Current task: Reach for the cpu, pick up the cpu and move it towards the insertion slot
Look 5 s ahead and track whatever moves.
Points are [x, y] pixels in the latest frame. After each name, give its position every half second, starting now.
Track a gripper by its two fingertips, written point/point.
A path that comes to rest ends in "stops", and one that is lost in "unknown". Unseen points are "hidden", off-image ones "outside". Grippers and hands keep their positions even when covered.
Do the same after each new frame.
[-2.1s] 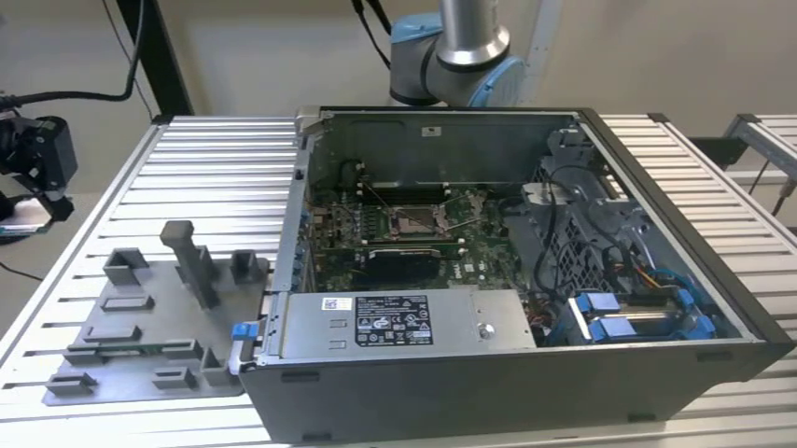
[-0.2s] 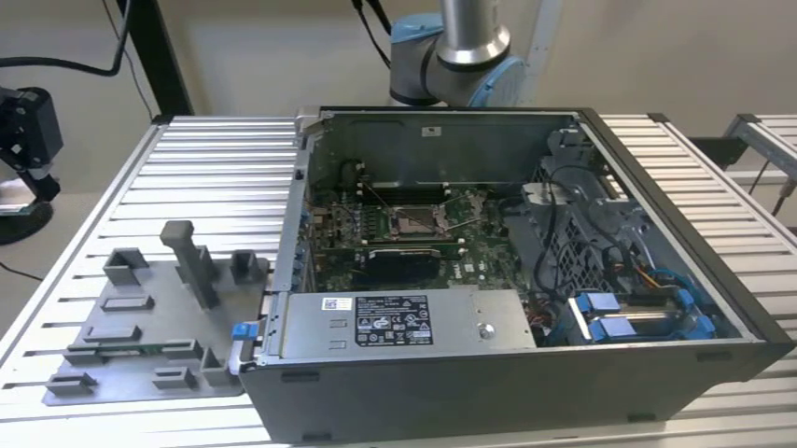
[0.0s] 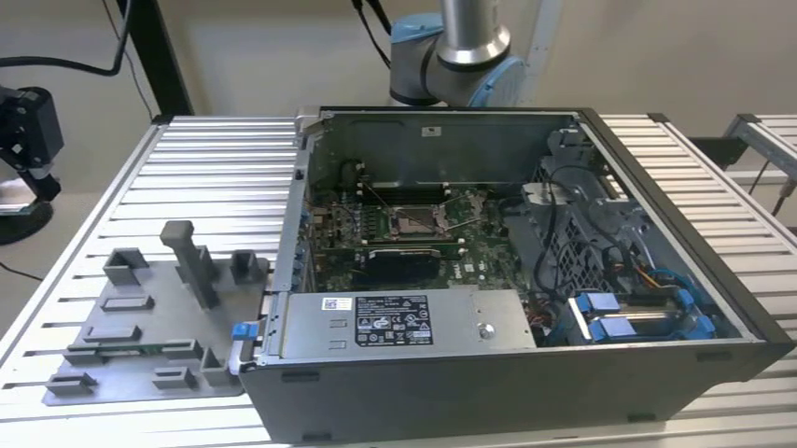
square silver cpu: [9, 197] [21, 197] [35, 196] [57, 195] [73, 195] [89, 194] [107, 193] [124, 193] [139, 193] [154, 192] [168, 191]
gripper: [19, 198]/[19, 198] [27, 198]/[27, 198] [41, 198]/[41, 198] [59, 197]/[59, 197] [77, 197]/[77, 197] [95, 196]/[95, 196] [111, 196]/[111, 196] [128, 196]/[128, 196] [143, 195]/[143, 195] [158, 195]/[158, 195] [172, 194]/[172, 194]

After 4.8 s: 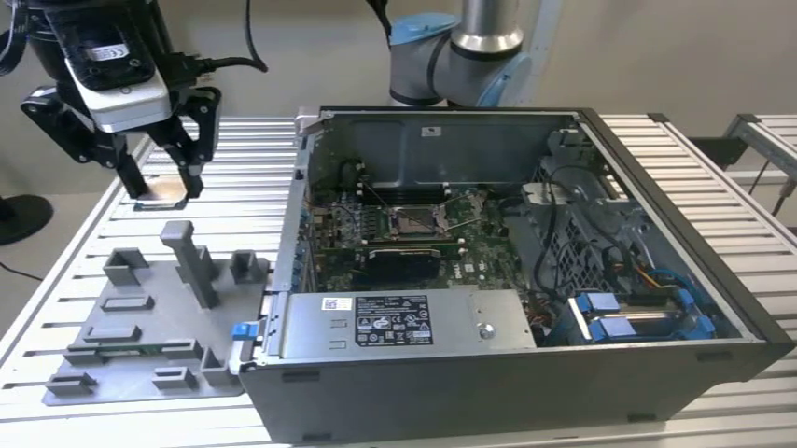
square silver cpu: [163, 192] [176, 191] [190, 190] [204, 190] [218, 189] [232, 189] [244, 189] [255, 189] [265, 189] [276, 188] [286, 188]
gripper: [167, 195]/[167, 195] [180, 194]/[180, 194] [194, 194]/[194, 194] [208, 194]/[208, 194] [221, 193]/[221, 193] [234, 193]/[234, 193] [246, 193]/[246, 193] [258, 192]/[258, 192] [269, 192]/[269, 192] [279, 192]/[279, 192] [289, 192]/[289, 192]

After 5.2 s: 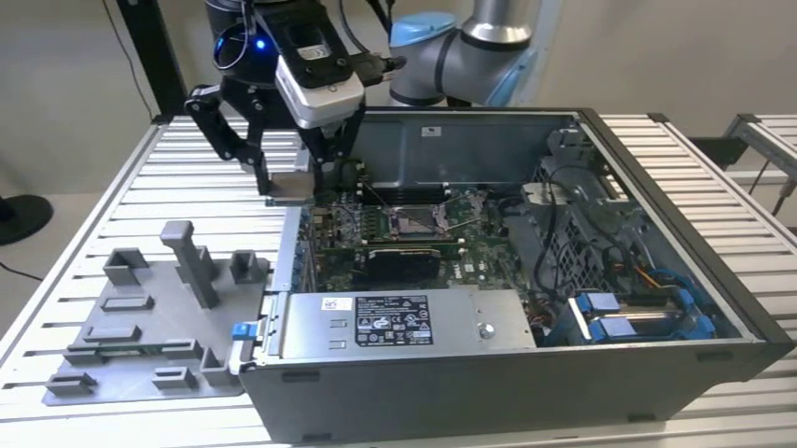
square silver cpu: [290, 188] [301, 187] [312, 187] [323, 187] [333, 186] [342, 185] [352, 185] [361, 185] [366, 185] [372, 185] [379, 184]
gripper: [293, 191]/[293, 191] [303, 191]/[303, 191] [314, 191]/[314, 191] [324, 191]/[324, 191] [334, 190]/[334, 190] [344, 190]/[344, 190] [354, 190]/[354, 190] [363, 190]/[363, 190] [366, 190]/[366, 190] [368, 190]/[368, 190] [378, 189]/[378, 189]

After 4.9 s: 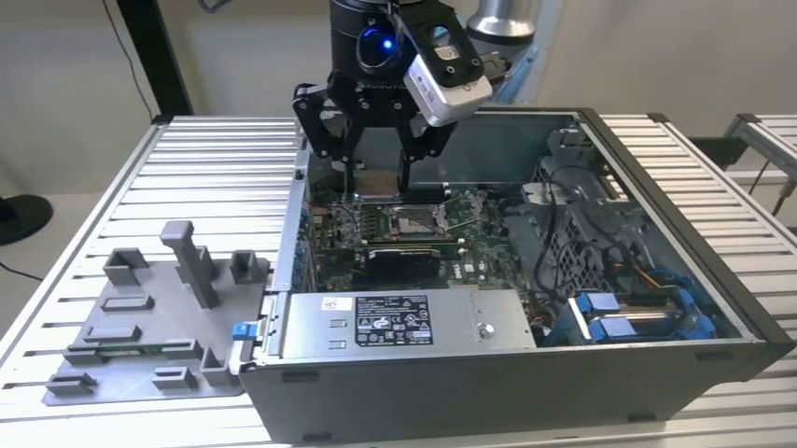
square silver cpu: [376, 184] [389, 184] [403, 184] [420, 184] [423, 184] [427, 183] [431, 182] [434, 182] [435, 180] [434, 178] [433, 174]
gripper: [376, 189]/[376, 189] [389, 189]/[389, 189] [406, 189]/[406, 189] [418, 188]/[418, 188] [428, 188]/[428, 188] [434, 187]/[434, 187] [435, 187]/[435, 187] [435, 187]/[435, 187] [435, 187]/[435, 187] [434, 184]/[434, 184] [433, 180]/[433, 180]

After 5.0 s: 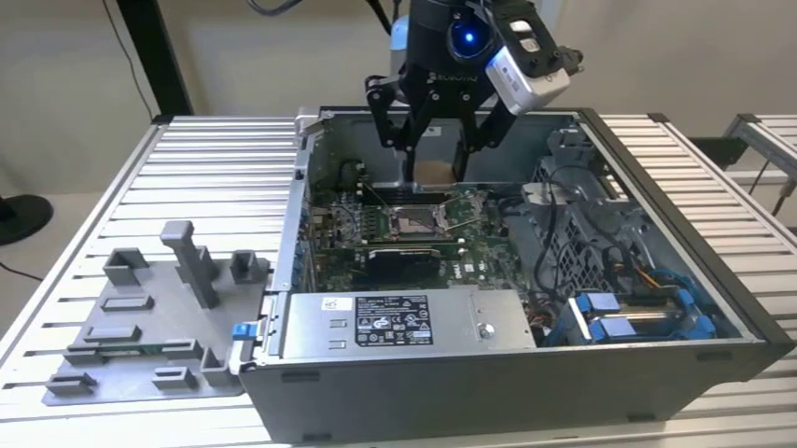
square silver cpu: [433, 174] [433, 170] [432, 165] [430, 161] [429, 156] [428, 152] [427, 147] [427, 143] [426, 140] [425, 137] [424, 134]
gripper: [433, 180]/[433, 180] [432, 175]/[432, 175] [431, 170]/[431, 170] [430, 166]/[430, 166] [429, 161]/[429, 161] [427, 157]/[427, 157] [426, 152]/[426, 152] [425, 148]/[425, 148] [424, 145]/[424, 145] stops

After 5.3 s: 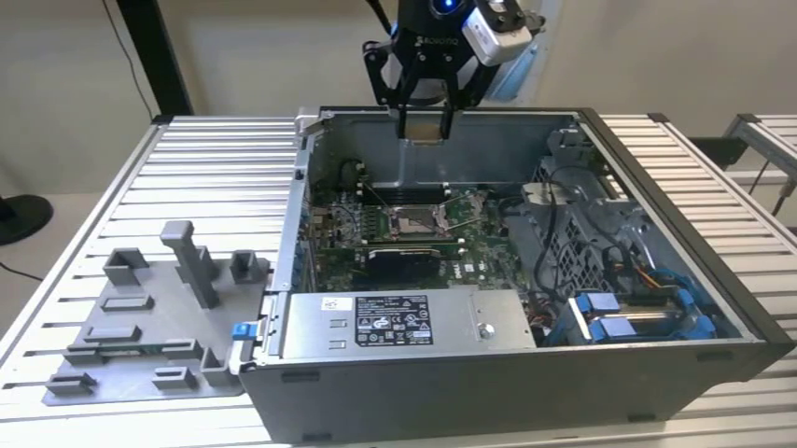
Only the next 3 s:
square silver cpu: [423, 132] [423, 130] [422, 127] [420, 122] [421, 118] stops
gripper: [423, 137]/[423, 137] [422, 135]/[422, 135] [421, 131]/[421, 131] [420, 127]/[420, 127] [419, 123]/[419, 123] stops

